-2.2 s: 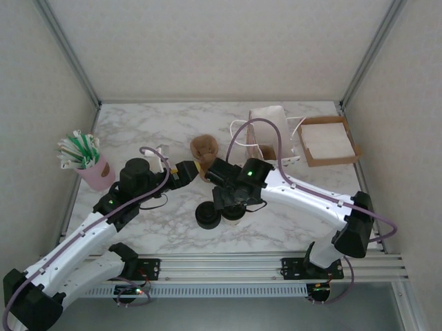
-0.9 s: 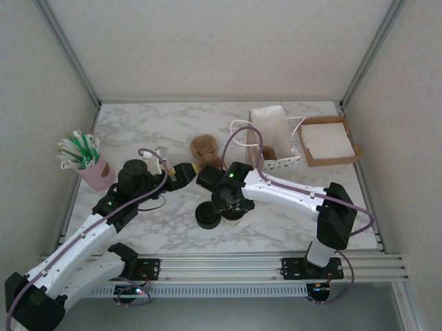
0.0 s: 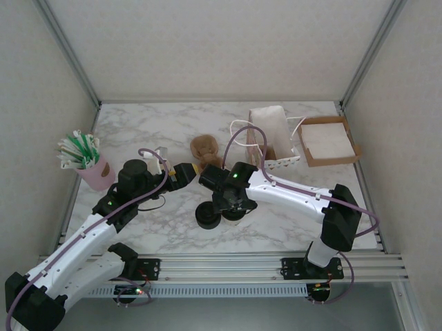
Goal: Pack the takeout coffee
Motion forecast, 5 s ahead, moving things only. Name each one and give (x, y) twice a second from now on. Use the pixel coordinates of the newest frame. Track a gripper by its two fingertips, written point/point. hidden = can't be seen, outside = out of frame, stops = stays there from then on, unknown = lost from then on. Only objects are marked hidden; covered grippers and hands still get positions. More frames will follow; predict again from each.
white coffee cup with black lid: (233, 212) (234, 211) (235, 210) (237, 187) (244, 163) (270, 139) (279, 129) (276, 134) (277, 140) (278, 148) (277, 156)
robot's left gripper: (181, 173)/(195, 167) (181, 173)/(195, 167) (181, 173)/(195, 167) (183, 161)/(197, 156) (190, 148)/(202, 143) (216, 137)/(228, 133) (230, 135)/(238, 132) (234, 135)/(238, 134) stops
robot's right gripper: (223, 206)/(245, 204) (224, 207)/(244, 205) (226, 205)/(245, 202) (228, 189)/(248, 185) (244, 163)/(264, 158) (274, 140)/(296, 138) (274, 126)/(296, 125) (270, 124)/(291, 123) (267, 132)/(286, 130) (269, 143)/(288, 141) (270, 154)/(288, 152)

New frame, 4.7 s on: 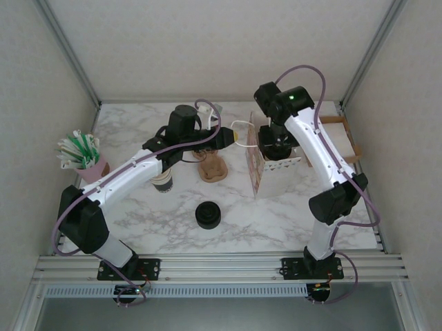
white coffee cup with black lid: (278, 152) (277, 158) (276, 160) (276, 162) (275, 164) stops
robot's right gripper: (269, 148)/(288, 146) (270, 156)/(288, 154) (267, 157)/(285, 156) (266, 157)/(284, 156) (266, 159)/(283, 158) (265, 161)/(282, 160) (265, 161)/(282, 160) (265, 162)/(282, 161) (266, 161)/(282, 160) (268, 165)/(285, 164) (268, 164)/(286, 162)

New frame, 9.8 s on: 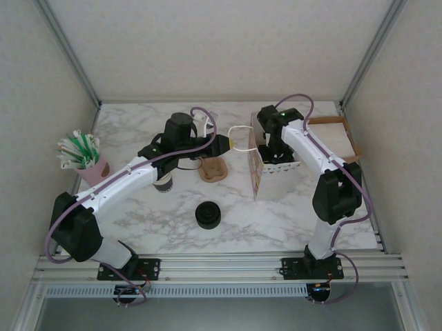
robot's right gripper: (264, 168)/(280, 167) (264, 168)/(280, 167) (264, 168)/(280, 167) (264, 168)/(280, 167) (263, 168)/(280, 167) (262, 168)/(281, 167) (261, 167)/(282, 166) (261, 166)/(283, 165) (261, 162)/(284, 162) (262, 162)/(287, 161) (263, 159)/(288, 158)

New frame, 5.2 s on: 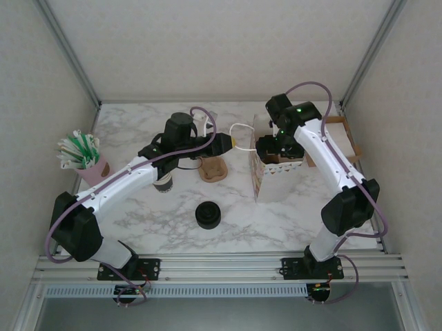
robot's left gripper: (229, 144)/(234, 142) (229, 144)/(235, 142) (229, 144)/(236, 142) (227, 143)/(236, 140) (226, 141)/(237, 139) (221, 138)/(236, 135) (208, 136)/(223, 134) (194, 154)/(209, 151) (190, 178)/(204, 173) (184, 172)/(202, 166) (147, 151)/(168, 142)
robot's right gripper: (264, 157)/(289, 157) (264, 156)/(289, 156) (267, 153)/(292, 153) (270, 149)/(295, 150) (273, 146)/(298, 148) (277, 145)/(304, 147) (284, 152)/(312, 153) (289, 174)/(314, 175) (288, 200)/(311, 202) (277, 203)/(297, 204) (267, 199)/(285, 197)

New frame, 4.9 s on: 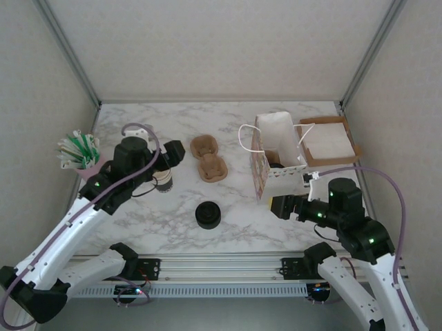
green wrapped straw: (90, 152) hidden hidden hidden hidden hidden hidden (90, 147) (85, 140) (112, 131) (187, 121)
robot's left gripper: (158, 152)/(179, 145) (111, 152)/(132, 140) (91, 151)/(104, 144) (89, 148)/(98, 143) (88, 147)/(95, 143) (91, 152)/(98, 148) (93, 150)/(94, 149) (85, 139)/(85, 139) (70, 122)/(70, 122) (95, 103)/(95, 103) (156, 89)/(156, 89)
robot's right gripper: (269, 200)/(287, 199) (259, 200)/(276, 196) (248, 206)/(267, 198) (241, 208)/(261, 198) (239, 208)/(259, 198) (239, 207)/(260, 197) (239, 207)/(260, 197) (239, 206)/(260, 196) (242, 199)/(263, 190) (255, 190)/(278, 184) (275, 195)/(299, 195)

